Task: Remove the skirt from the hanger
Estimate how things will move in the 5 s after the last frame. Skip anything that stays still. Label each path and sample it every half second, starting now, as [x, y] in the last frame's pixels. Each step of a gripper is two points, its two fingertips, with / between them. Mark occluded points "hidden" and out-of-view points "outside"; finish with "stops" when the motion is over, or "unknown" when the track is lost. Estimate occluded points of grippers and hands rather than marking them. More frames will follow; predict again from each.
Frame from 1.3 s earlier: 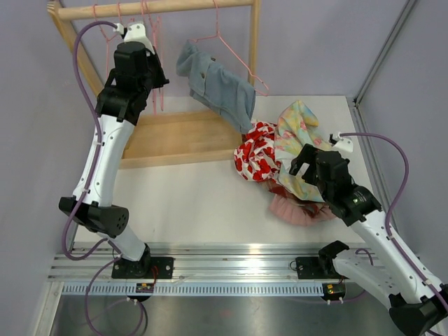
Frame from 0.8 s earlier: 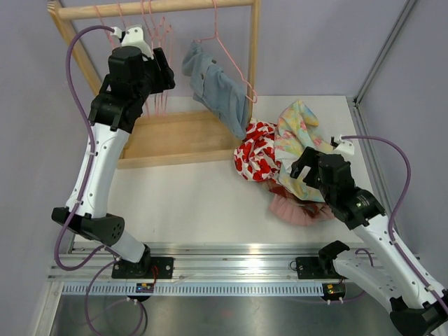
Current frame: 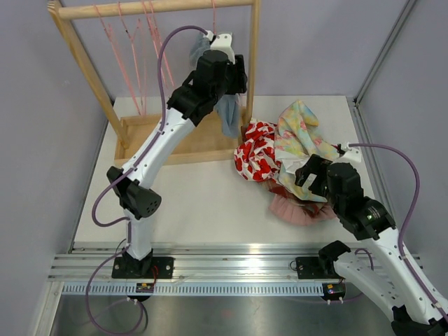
blue denim skirt: [219, 85] [236, 81] [221, 75] [227, 90] [221, 97] [221, 112] [242, 182] [323, 162] [309, 172] stops
pink wire hanger: [220, 56] [233, 55] [215, 51] [222, 54] [218, 56] [215, 61] [208, 65] [204, 71] [203, 80] [202, 81] [188, 46]
robot's left gripper: [232, 78]/[245, 78] [237, 83]/[237, 83] [216, 76]/[217, 76] [222, 88]/[223, 88] [217, 88]/[218, 88] [206, 92]/[207, 92] [195, 94]/[196, 94] [194, 102]/[195, 102] [199, 111]/[200, 111] [203, 106]/[204, 106] [191, 69]/[191, 69]
robot's right gripper: [297, 171]/[322, 179] [292, 170]/[316, 177] [236, 128]/[259, 123] [202, 139]/[223, 129] [217, 144]/[217, 144] [230, 180]/[230, 180] [273, 165]/[273, 165] [355, 86]/[355, 86] [317, 131]/[317, 131] [294, 138]/[318, 148] [290, 150]/[313, 160]

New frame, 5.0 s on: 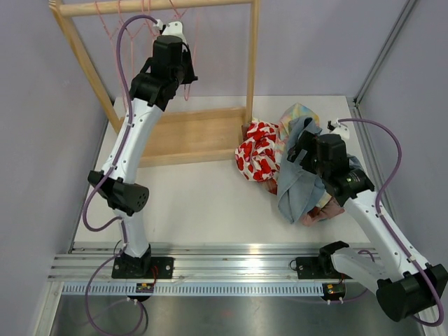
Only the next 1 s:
pink wire hanger: [187, 43] [190, 52] [186, 61]
robot's left gripper: [191, 70]/[191, 70] [191, 87]/[199, 86] [155, 136]/[183, 138]
robot's right gripper: [290, 151]/[313, 161] [290, 156]/[312, 165] [308, 150]/[331, 156]

